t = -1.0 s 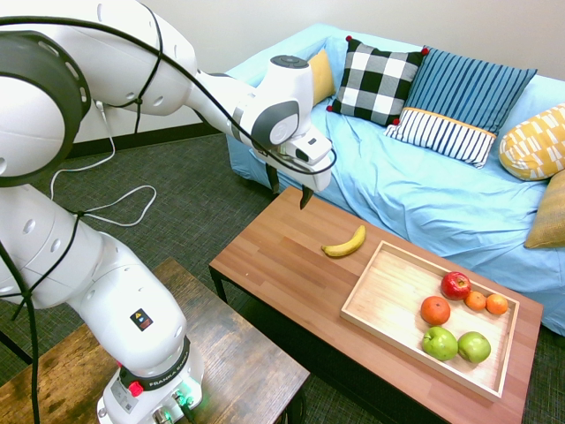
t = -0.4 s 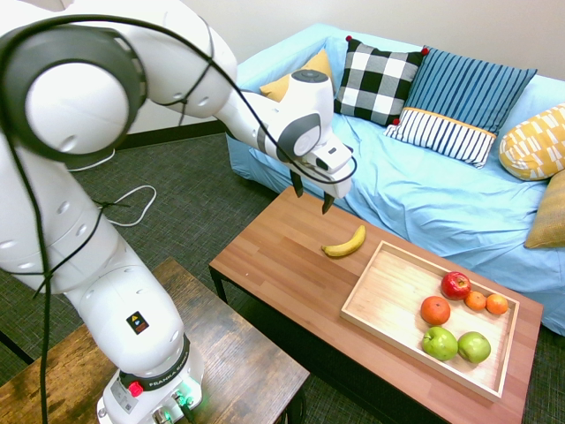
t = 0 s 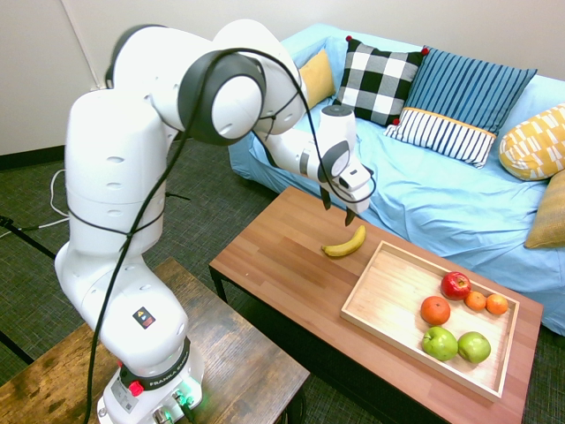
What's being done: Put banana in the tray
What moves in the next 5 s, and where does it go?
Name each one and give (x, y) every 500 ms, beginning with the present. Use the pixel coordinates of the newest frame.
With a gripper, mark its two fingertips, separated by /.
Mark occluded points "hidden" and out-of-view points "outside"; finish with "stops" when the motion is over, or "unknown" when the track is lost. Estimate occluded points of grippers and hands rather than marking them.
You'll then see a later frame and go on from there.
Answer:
yellow banana: (347, 246) (347, 246) (347, 246) (347, 245) (346, 244) (346, 243) (349, 231) (386, 257) (394, 297) (396, 300) (396, 301)
gripper: (349, 225)/(331, 209) (362, 244)/(347, 229) (365, 258)/(350, 242) (362, 260)/(347, 243) (357, 255)/(344, 241) (353, 253)/(346, 245) (358, 235)/(353, 231) (400, 267)/(394, 261) (402, 305)/(396, 299) (404, 309)/(398, 303) (409, 307)/(398, 294)

